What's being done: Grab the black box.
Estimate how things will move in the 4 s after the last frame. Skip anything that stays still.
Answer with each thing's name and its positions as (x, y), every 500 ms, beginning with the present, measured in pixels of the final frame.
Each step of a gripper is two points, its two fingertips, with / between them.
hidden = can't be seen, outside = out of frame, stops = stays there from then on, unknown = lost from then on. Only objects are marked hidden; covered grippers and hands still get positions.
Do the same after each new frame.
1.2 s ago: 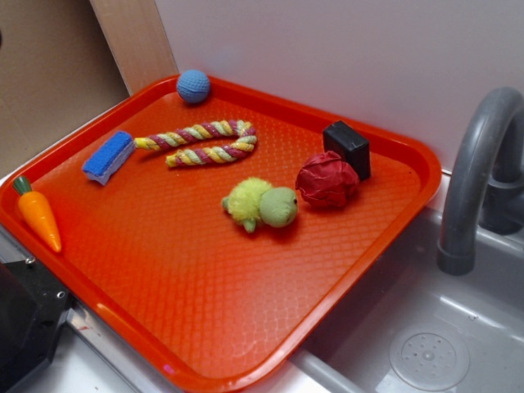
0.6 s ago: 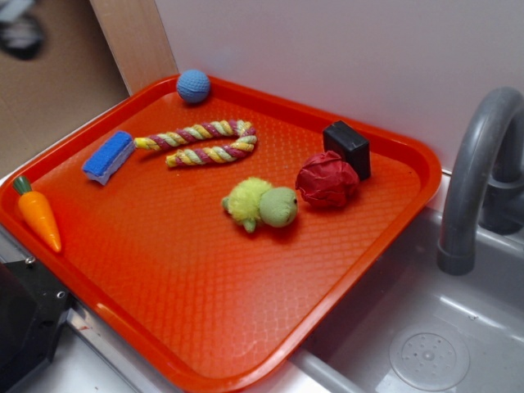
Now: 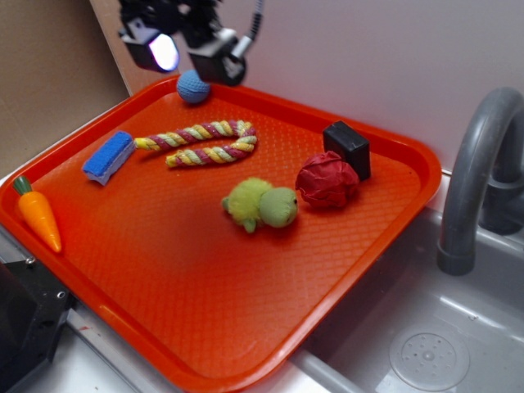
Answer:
black box: (347, 151) (347, 151) (347, 151) (347, 151) (345, 153) (330, 152) (230, 92) (123, 20) (84, 1)
red crumpled paper ball: (327, 180) (327, 180) (327, 180) (327, 180) (324, 182) (318, 187) (310, 192) stops
robot's right gripper: (172, 69)/(223, 77) (253, 92)/(309, 106) (299, 105)/(366, 107) (299, 119)/(369, 99) (311, 152)/(374, 136) (321, 168)/(364, 161) (237, 89)/(272, 88) outside (110, 1)/(130, 6)

